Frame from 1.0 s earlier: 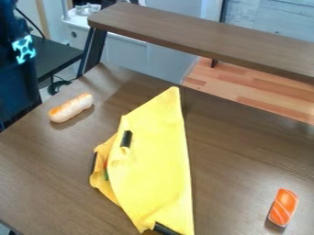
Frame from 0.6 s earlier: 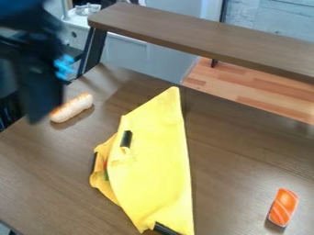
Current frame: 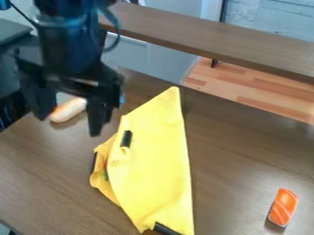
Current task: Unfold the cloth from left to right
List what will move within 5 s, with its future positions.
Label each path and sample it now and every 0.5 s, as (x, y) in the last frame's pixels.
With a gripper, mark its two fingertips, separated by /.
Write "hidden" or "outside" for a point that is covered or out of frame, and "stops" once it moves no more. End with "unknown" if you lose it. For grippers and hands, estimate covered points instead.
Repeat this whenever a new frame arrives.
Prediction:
yellow cloth: (150, 164) (150, 164) (150, 164) (150, 164) (150, 164) (149, 165) (149, 165) (148, 165) (150, 166) (154, 162) (169, 163)
black robot gripper: (42, 119)/(94, 135) (70, 123)/(113, 135) (88, 121)/(126, 131) (93, 125)/(129, 135) (98, 129)/(132, 138) (102, 134)/(131, 142) (109, 143)/(125, 148) (121, 142)/(130, 144) (153, 126)/(163, 127) (191, 131)/(201, 131) (218, 130)/(227, 130)

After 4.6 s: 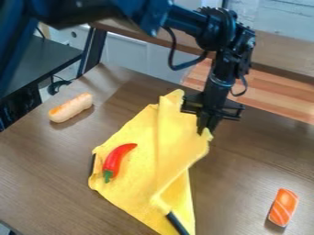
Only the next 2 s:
yellow cloth: (156, 160) (172, 163) (184, 165) (186, 164) (186, 164)
black robot gripper: (200, 134)/(209, 134) (222, 129)/(232, 128) (237, 127)/(251, 125) (241, 130)/(264, 128) (242, 110)/(280, 109)

